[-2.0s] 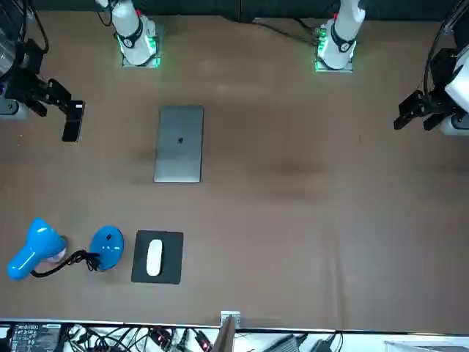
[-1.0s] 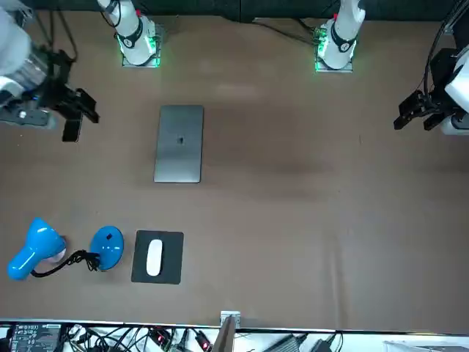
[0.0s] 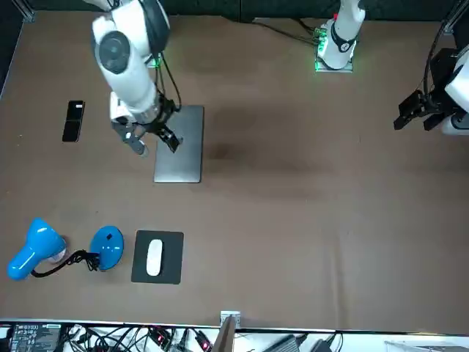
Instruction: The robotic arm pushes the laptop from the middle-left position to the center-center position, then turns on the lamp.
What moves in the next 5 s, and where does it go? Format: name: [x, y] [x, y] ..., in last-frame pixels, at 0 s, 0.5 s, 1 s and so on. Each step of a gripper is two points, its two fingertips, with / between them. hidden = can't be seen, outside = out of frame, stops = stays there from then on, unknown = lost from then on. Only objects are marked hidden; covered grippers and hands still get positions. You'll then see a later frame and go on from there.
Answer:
closed gray laptop: [179, 144] [179, 144] [179, 144] [179, 144] [179, 144] [179, 144] [176, 144] [173, 144] [169, 144] [161, 144] [152, 144]
left gripper: [173, 152]/[176, 150] [185, 158]/[187, 157] [196, 164]/[199, 164] [204, 166]/[207, 166] [204, 162]/[207, 162] [204, 158]/[207, 158] [199, 158]/[202, 158] [194, 158]/[197, 158] [189, 158]/[191, 158] [181, 158]/[184, 158] [171, 159]/[174, 159]

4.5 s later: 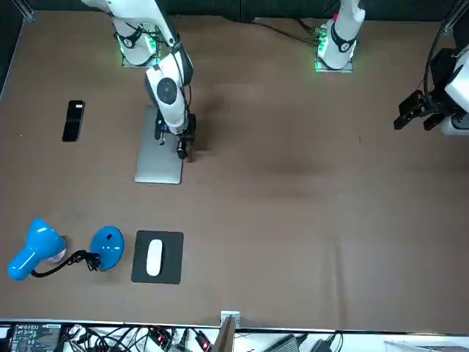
closed gray laptop: [161, 144] [152, 144] [143, 144] [138, 145] [136, 145] stops
left gripper: [181, 158]/[184, 158] [171, 159]/[174, 159] [162, 159]/[164, 159] [156, 164]/[159, 164] [151, 170]/[154, 170] [144, 183]/[147, 182] [133, 210]/[136, 208] [125, 223]/[128, 221] [120, 229]/[123, 226] [116, 234]/[119, 232] [111, 240]/[114, 238]

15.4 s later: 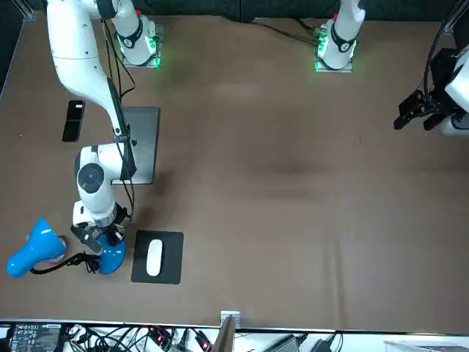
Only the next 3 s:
left gripper: [116, 245]/[119, 243] [116, 244]/[119, 242] [120, 240]/[123, 238] [117, 231]/[120, 229] [109, 214]/[112, 211] [98, 185]/[101, 182] [86, 156]/[89, 153]

